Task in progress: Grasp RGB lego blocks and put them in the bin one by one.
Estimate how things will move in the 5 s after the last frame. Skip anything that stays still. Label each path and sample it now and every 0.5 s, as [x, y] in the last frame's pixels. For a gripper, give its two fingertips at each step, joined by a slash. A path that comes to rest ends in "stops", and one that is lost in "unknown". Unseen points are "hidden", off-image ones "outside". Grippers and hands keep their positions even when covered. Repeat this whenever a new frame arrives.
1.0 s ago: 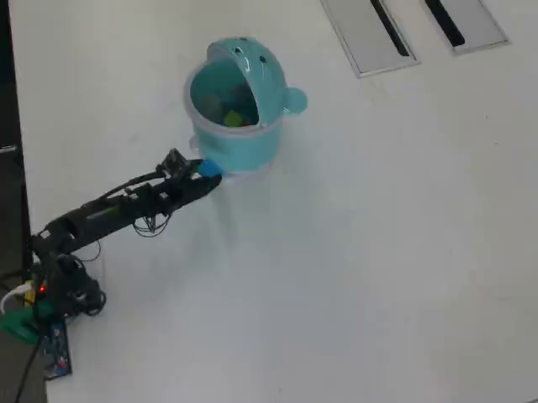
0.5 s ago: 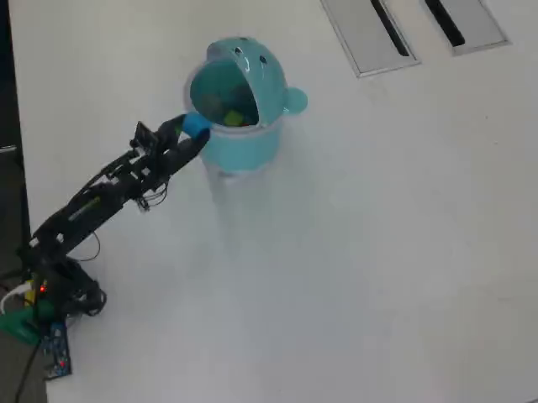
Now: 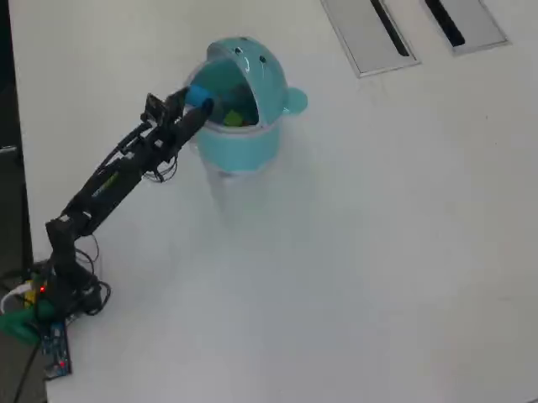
blue lego block: [198, 97] [208, 90] [215, 101] [222, 113] [228, 122] stops
gripper: [197, 82]/[208, 89] [208, 78]/[219, 84] [216, 81]/[227, 87] [207, 81]/[220, 89] [191, 106]/[206, 117] [173, 142]/[187, 156] [164, 175]/[176, 189] [160, 204]/[171, 218] [155, 204]/[167, 220] [155, 202]/[168, 222] [166, 216]/[171, 236]

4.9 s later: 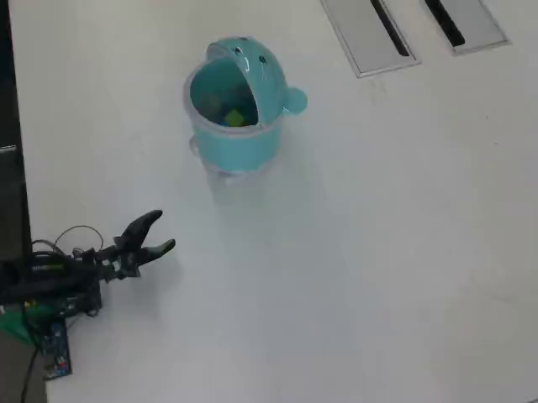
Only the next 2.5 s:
gripper: [165, 213]/[172, 234] [170, 228]/[170, 247] [173, 242]/[166, 258] [173, 251]/[162, 264] stops

